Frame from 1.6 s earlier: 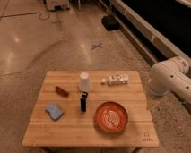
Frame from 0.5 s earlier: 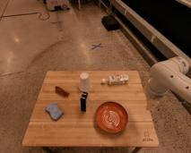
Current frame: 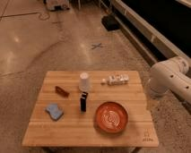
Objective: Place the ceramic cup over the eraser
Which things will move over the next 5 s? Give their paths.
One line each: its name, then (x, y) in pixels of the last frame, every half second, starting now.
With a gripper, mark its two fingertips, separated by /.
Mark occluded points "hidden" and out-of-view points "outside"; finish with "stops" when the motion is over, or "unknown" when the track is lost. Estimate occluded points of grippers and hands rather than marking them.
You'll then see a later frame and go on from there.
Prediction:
robot's right gripper: (145, 107)/(140, 89) (137, 101)/(132, 85) (121, 96)/(116, 80) (108, 91)/(102, 77) (98, 86)/(92, 73) (92, 81)/(86, 70) (88, 78)/(82, 67) (87, 78)/(81, 68) (88, 78)/(81, 68) (86, 72)/(83, 68) (87, 76)/(82, 70)

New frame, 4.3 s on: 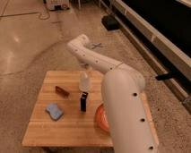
robot's right gripper: (87, 75)/(82, 68) (86, 75)/(82, 69) (87, 76)/(81, 68) (85, 76)/(76, 64) (85, 82)/(76, 70) (86, 85)/(77, 73) (83, 82)/(78, 75) (81, 78)/(80, 77) (80, 76)/(79, 74) (80, 77)/(79, 76) (80, 77)/(79, 76)

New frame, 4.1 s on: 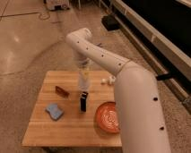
white ceramic cup: (84, 81) (84, 82) (83, 83) (83, 83) (82, 84) (82, 85) (82, 85) (81, 86) (81, 87) (81, 86) (81, 83)
robot's right gripper: (80, 76)/(79, 75) (81, 77)/(80, 76) (79, 76)/(78, 75) (71, 67)/(70, 66) (68, 61)/(67, 60) (73, 65)/(71, 64) (78, 69)/(76, 67) (73, 72)/(71, 71) (73, 80)/(72, 79) (76, 83)/(75, 81) (75, 78)/(74, 77)

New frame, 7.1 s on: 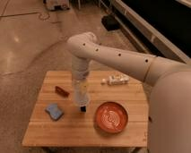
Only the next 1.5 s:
white ceramic cup: (81, 95) (80, 97) (79, 98) (78, 100)
robot's right gripper: (75, 89)/(74, 88) (74, 94)/(70, 91) (78, 99)/(68, 90) (80, 101)/(67, 89)

